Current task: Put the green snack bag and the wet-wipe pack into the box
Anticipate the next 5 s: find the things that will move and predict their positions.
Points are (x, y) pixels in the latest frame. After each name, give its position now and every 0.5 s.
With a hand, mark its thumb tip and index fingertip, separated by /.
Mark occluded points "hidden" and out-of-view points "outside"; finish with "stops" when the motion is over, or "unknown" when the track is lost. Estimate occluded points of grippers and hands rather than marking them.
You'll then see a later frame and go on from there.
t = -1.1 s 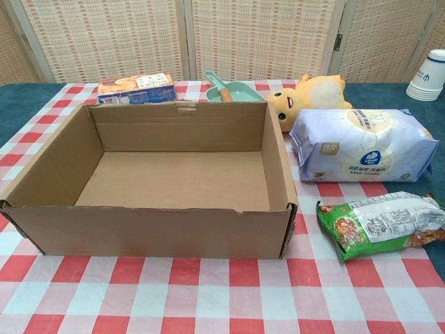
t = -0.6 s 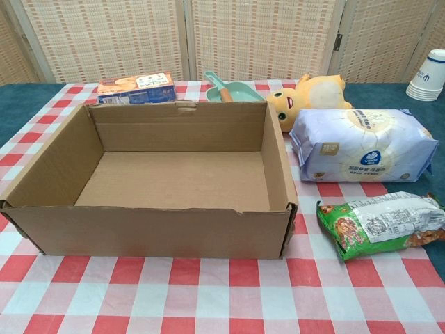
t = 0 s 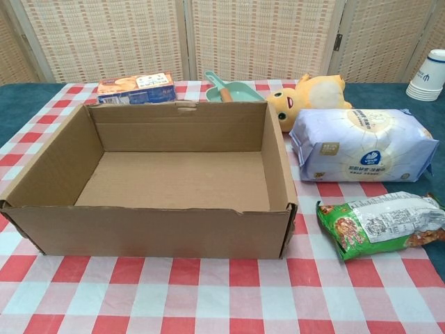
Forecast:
green snack bag: (384, 225) (384, 225) (384, 225) (384, 225) (386, 221) (390, 195) (338, 128) (208, 17) (195, 113) (205, 170) (215, 184)
right robot hand: outside (444, 212)/(436, 150) (441, 236)/(400, 176) (423, 243)/(383, 185) (417, 241)/(391, 196) (422, 219)/(416, 188) (371, 153)/(363, 119) (234, 41)/(217, 3) (215, 99)/(192, 48) (275, 97)/(239, 36) (374, 79)/(335, 9)

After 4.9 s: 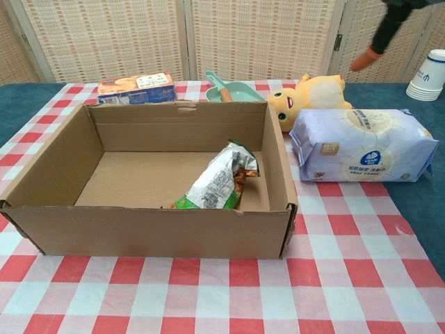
green snack bag: (215, 184) (215, 184) (215, 184) (215, 184) (215, 184) (215, 184) (215, 184) (215, 184) (215, 184) (221, 189) (222, 190)
lavender wet-wipe pack: (364, 145) (364, 145) (364, 145) (364, 145) (365, 140) (367, 107) (319, 40) (209, 60) (178, 96) (180, 144) (181, 154)
right robot hand: (352, 68)/(316, 0) (411, 117)/(366, 47) (394, 150)/(353, 88) (382, 156)/(344, 100) (367, 153)/(340, 104) (364, 119)/(343, 64) (317, 51)/(296, 11) (212, 78)/(181, 7) (181, 112)/(151, 41) (186, 116)/(139, 29) (303, 60)/(264, 5)

